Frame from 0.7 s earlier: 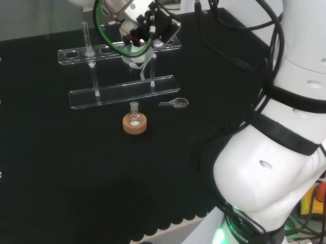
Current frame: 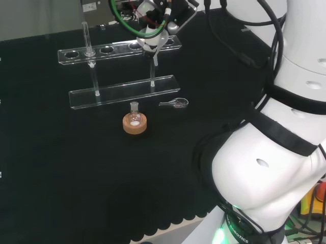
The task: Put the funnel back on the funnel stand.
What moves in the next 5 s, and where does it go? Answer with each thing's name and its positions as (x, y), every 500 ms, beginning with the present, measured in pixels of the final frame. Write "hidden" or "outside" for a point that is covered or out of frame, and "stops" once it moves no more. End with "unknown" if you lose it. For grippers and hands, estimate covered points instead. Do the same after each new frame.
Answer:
translucent plastic funnel: (153, 45) (161, 34) (168, 23) (170, 19) (170, 21) (169, 24) (169, 29) (168, 32) (168, 34) (168, 37) (168, 39)
robot's hand: (150, 45) (161, 26) (167, 19) (168, 18) (168, 21) (167, 25) (166, 30) (166, 32) (167, 34) (167, 33) (168, 26)

